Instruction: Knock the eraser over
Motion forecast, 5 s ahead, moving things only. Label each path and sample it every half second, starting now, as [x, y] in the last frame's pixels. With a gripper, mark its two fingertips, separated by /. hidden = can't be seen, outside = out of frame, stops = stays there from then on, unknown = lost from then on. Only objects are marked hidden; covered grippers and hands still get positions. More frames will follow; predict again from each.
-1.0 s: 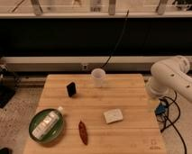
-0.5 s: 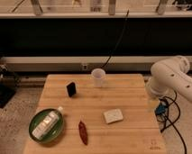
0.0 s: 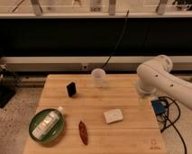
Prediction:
robot's right gripper: [141, 110]/[135, 89] [134, 109]/[126, 89] [126, 109]/[117, 90] [116, 109]/[106, 91] [109, 108]/[98, 91] [105, 107]/[95, 90] [103, 106]/[93, 90] [98, 100]/[94, 93] [94, 97]/[93, 95] [92, 97]/[90, 95] [88, 97]/[87, 95]

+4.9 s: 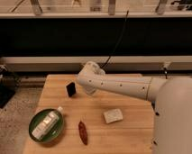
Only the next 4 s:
black eraser: [71, 90] [71, 90] [71, 90] [71, 90] [71, 90] [71, 90] [71, 89] [70, 89] [67, 87]
robot's right gripper: [89, 97]/[88, 95] [86, 96]/[85, 94] [82, 95]/[81, 93] [80, 94]/[79, 92] [77, 93]/[76, 91] [76, 92]/[74, 90] [75, 91]/[73, 90] stops

